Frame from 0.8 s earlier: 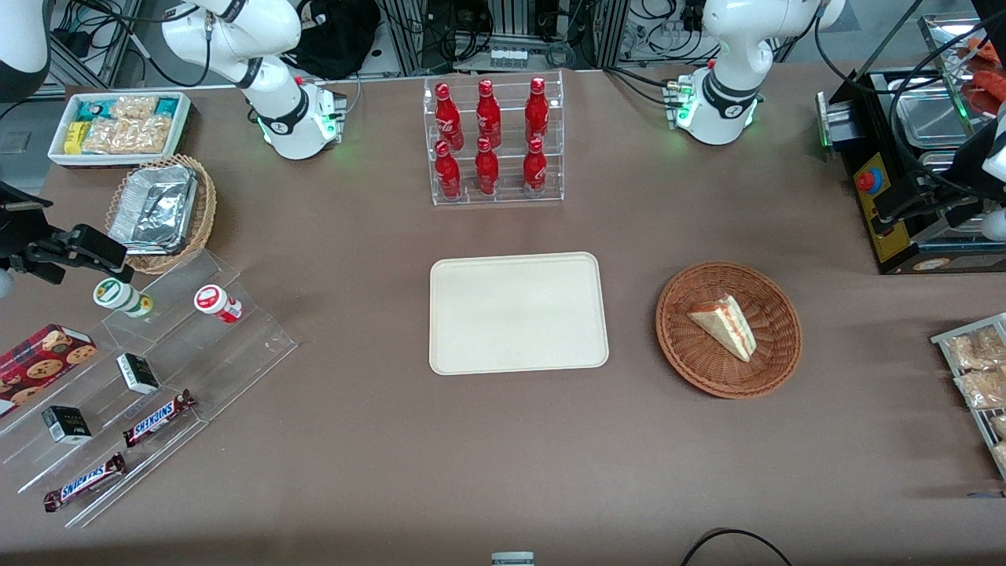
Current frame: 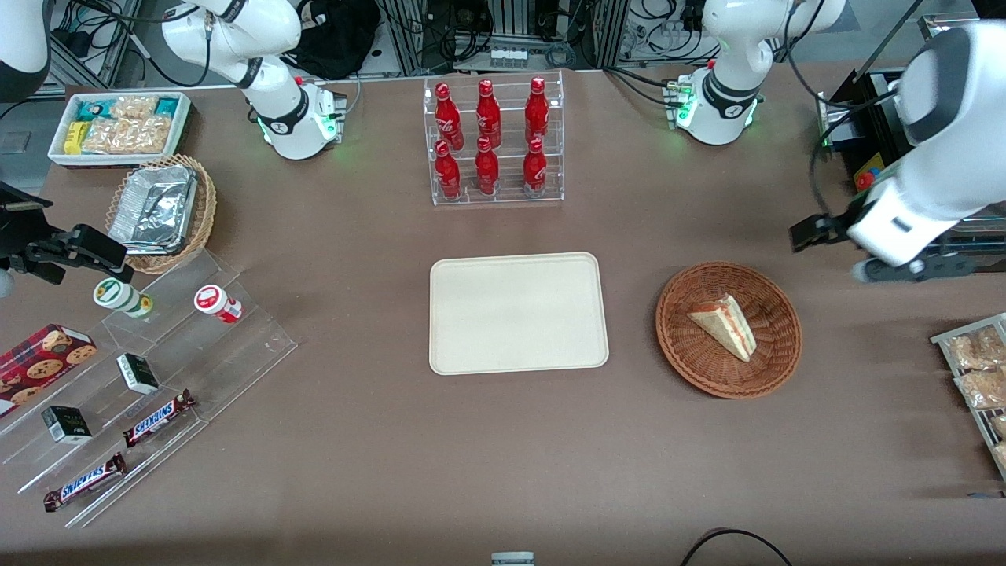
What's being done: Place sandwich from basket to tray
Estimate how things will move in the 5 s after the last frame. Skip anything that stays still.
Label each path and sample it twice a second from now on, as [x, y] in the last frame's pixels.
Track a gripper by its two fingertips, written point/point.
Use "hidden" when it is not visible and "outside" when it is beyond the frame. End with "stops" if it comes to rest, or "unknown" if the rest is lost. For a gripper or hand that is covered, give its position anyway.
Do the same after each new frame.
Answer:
triangular sandwich: [725, 325] [725, 325] [725, 325] [725, 325] [725, 328] [702, 328] [643, 322] [580, 315] [516, 305] stops
gripper: [799, 246]/[856, 242] [727, 293]/[768, 276] [710, 316]/[739, 289] [704, 326]/[731, 299] [711, 327]/[732, 305] [724, 320]/[732, 312] [692, 304]/[698, 299] [565, 282]/[572, 280] [510, 277]/[517, 277] [512, 288]/[518, 288] [506, 292]/[520, 292]

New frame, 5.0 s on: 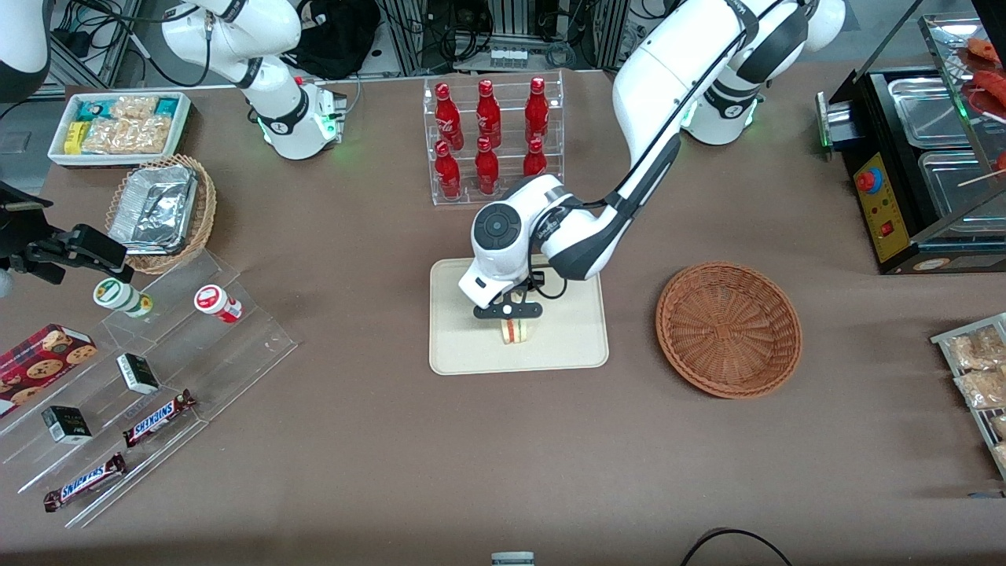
gripper: [506, 292]/[520, 292] [492, 293]/[527, 291] [499, 281]/[548, 271] [597, 268]/[648, 241] [729, 247]/[787, 226] [811, 239]/[876, 227] [828, 239]/[892, 233] [823, 235]/[892, 233] [882, 222]/[952, 214] [854, 217]/[921, 210] [857, 213]/[925, 207]

